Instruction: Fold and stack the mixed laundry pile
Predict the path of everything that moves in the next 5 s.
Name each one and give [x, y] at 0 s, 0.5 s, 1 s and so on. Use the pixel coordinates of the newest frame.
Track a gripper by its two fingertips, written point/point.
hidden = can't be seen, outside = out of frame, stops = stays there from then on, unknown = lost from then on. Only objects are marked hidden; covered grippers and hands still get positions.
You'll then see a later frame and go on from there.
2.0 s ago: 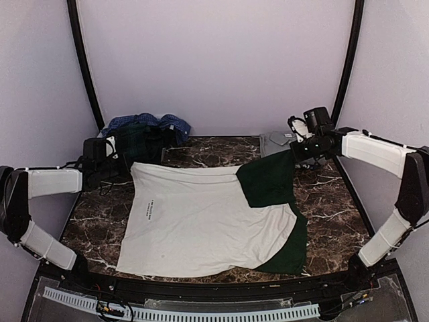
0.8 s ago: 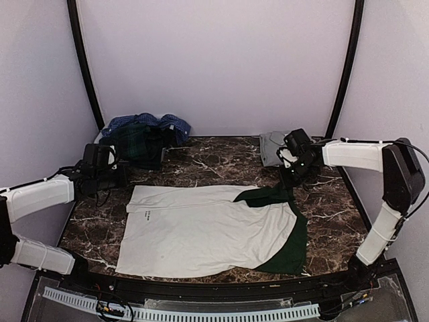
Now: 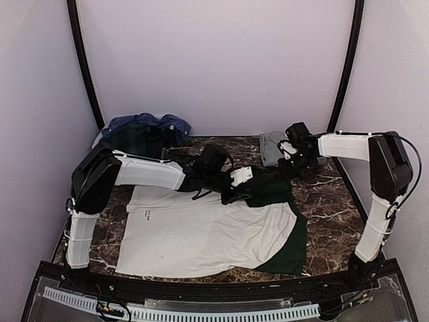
robot's left gripper: [249, 190]/[250, 196] [249, 202]/[249, 210] [251, 205]/[251, 205] [256, 180]/[256, 181] [252, 205]/[252, 205] [248, 215]/[248, 215] [245, 176]/[245, 177] [241, 178]/[241, 178] [240, 176]/[240, 176] [233, 174]/[233, 174] [232, 179]/[233, 178]
robot's right gripper: [282, 176]/[283, 176] [282, 175]/[282, 175] [282, 175]/[282, 175] [285, 171]/[285, 171] [284, 173]/[295, 172] [284, 178]/[306, 175] [271, 178]/[281, 173] [247, 208]/[259, 200] [240, 197]/[256, 191] [264, 189]/[278, 184] [255, 189]/[274, 178]

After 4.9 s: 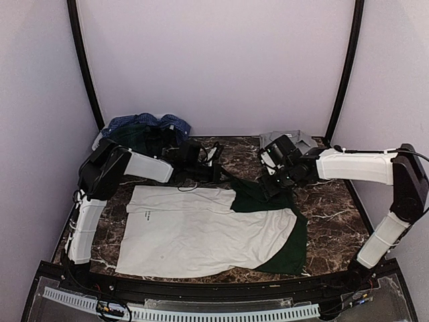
white T-shirt with dark green sleeves: [212, 229] [212, 229] [212, 229] [213, 229] [213, 228] [213, 228] [214, 227] [214, 226] [215, 225] [216, 222] [216, 216]
robot's left gripper: [232, 179]/[232, 179] [233, 177]/[233, 177] [233, 178]/[233, 177] [231, 177]/[234, 177] [162, 170]/[175, 170] [122, 209]/[136, 207] [131, 207]/[136, 205] [128, 204]/[136, 201] [131, 208]/[134, 207] [133, 167]/[133, 167] [143, 144]/[143, 144]
robot's right gripper: [261, 189]/[277, 180] [243, 192]/[259, 181] [253, 195]/[267, 184] [261, 181]/[261, 181] [269, 179]/[269, 179] [276, 184]/[276, 184] [278, 174]/[278, 174] [280, 175]/[281, 175] [284, 175]/[284, 175] [288, 139]/[289, 138] [285, 115]/[285, 115]

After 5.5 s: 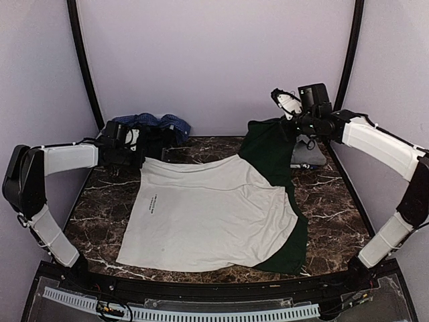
white T-shirt with dark green sleeves: [217, 210] [212, 223] [211, 227] stops
robot's left gripper: [143, 159]/[144, 159] [137, 181]/[137, 181] [126, 193]/[135, 193] [133, 178]/[144, 177] [144, 194]/[152, 194] [137, 191]/[148, 190] [126, 192]/[136, 188] [126, 193]/[136, 189] [129, 197]/[139, 193] [135, 199]/[138, 197] [132, 192]/[132, 192]
robot's right gripper: [278, 124]/[278, 123] [274, 174]/[274, 174] [274, 195]/[279, 191] [273, 187]/[289, 178] [258, 202]/[273, 197] [258, 191]/[271, 185] [216, 201]/[221, 194] [209, 201]/[214, 194] [210, 205]/[213, 201] [212, 203]/[212, 203] [215, 199]/[215, 198]

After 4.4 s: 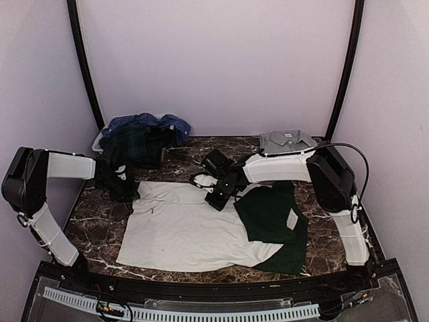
white T-shirt with dark green sleeves: [211, 227] [211, 227] [212, 227] [212, 227] [212, 227] [212, 227] [212, 227] [211, 226] [210, 225] [210, 225] [210, 217]
robot's left gripper: [134, 199]/[139, 197] [133, 191]/[133, 191] [129, 204]/[134, 203] [143, 178]/[153, 177] [132, 194]/[143, 193] [137, 190]/[148, 186] [142, 192]/[147, 190] [143, 179]/[143, 179] [138, 183]/[146, 180] [153, 176]/[164, 176] [149, 195]/[159, 194]
robot's right gripper: [211, 203]/[212, 203] [214, 199]/[214, 199] [217, 213]/[219, 208] [229, 184]/[240, 174] [256, 216]/[268, 209] [258, 217]/[270, 210] [255, 229]/[266, 222] [255, 233]/[265, 227] [243, 216]/[257, 207] [264, 190]/[279, 187] [254, 187]/[266, 185]

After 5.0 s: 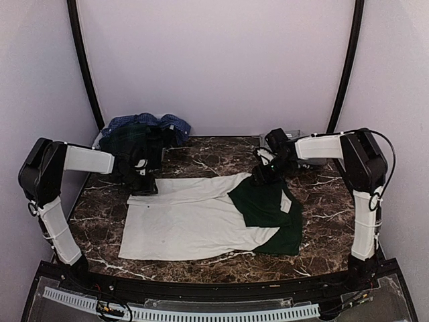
robot's left gripper: [146, 193]/[156, 192] [141, 182]/[153, 179] [158, 201]/[171, 201] [225, 203]/[232, 203] [242, 220]/[249, 220] [241, 219]/[252, 217] [240, 216]/[249, 214] [240, 213]/[246, 212] [240, 217]/[247, 216] [244, 218]/[245, 218] [239, 213]/[242, 213]
robot's right gripper: [251, 184]/[264, 182] [251, 163]/[265, 161] [267, 203]/[281, 202] [267, 201]/[278, 199] [280, 197]/[292, 197] [286, 191]/[298, 192] [282, 200]/[292, 202] [275, 213]/[283, 214] [277, 216]/[278, 216] stops

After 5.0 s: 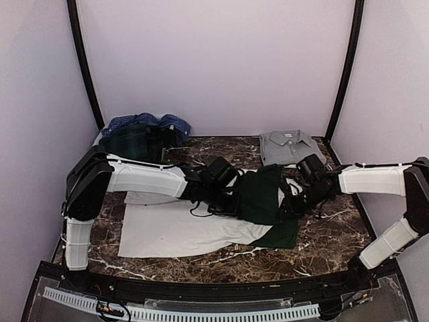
white T-shirt with dark green sleeves: [207, 212] [207, 212] [207, 212] [207, 212] [207, 212] [207, 212] [207, 212] [208, 212] [210, 208] [212, 202] [213, 197]
robot's left gripper: [238, 213]/[241, 214] [190, 220]/[204, 220] [142, 229]/[160, 222] [125, 245]/[142, 234] [120, 250]/[139, 238] [115, 256]/[130, 245] [118, 260]/[127, 254] [122, 251]/[122, 250] [115, 226]/[115, 226] [121, 202]/[122, 202] [125, 196]/[126, 195]
robot's right gripper: [276, 216]/[280, 217] [284, 217]/[296, 220] [289, 238]/[300, 241] [290, 238]/[295, 239] [291, 239]/[291, 239] [293, 234]/[293, 234] [293, 232]/[294, 233] [298, 231]/[299, 231] [302, 221]/[302, 221] [296, 197]/[297, 197] [282, 178]/[283, 178]

